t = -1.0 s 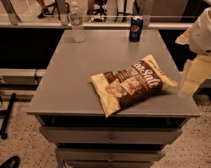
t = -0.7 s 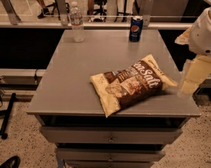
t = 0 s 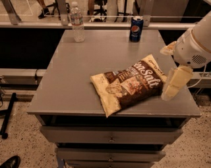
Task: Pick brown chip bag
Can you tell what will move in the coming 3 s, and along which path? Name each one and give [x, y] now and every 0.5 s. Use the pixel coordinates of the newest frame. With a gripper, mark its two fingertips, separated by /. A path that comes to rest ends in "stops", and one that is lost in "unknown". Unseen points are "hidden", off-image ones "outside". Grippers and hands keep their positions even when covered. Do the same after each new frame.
brown chip bag: [131, 85] [131, 85] [131, 85] [132, 84] [133, 82] [136, 75] [140, 68]
robot gripper with yellow fingers: [161, 52]/[165, 99] [153, 56]/[155, 98] [149, 60]/[148, 95] [145, 70]/[145, 86] [143, 75]/[144, 79] [145, 62]/[145, 66] [146, 50]/[146, 52]

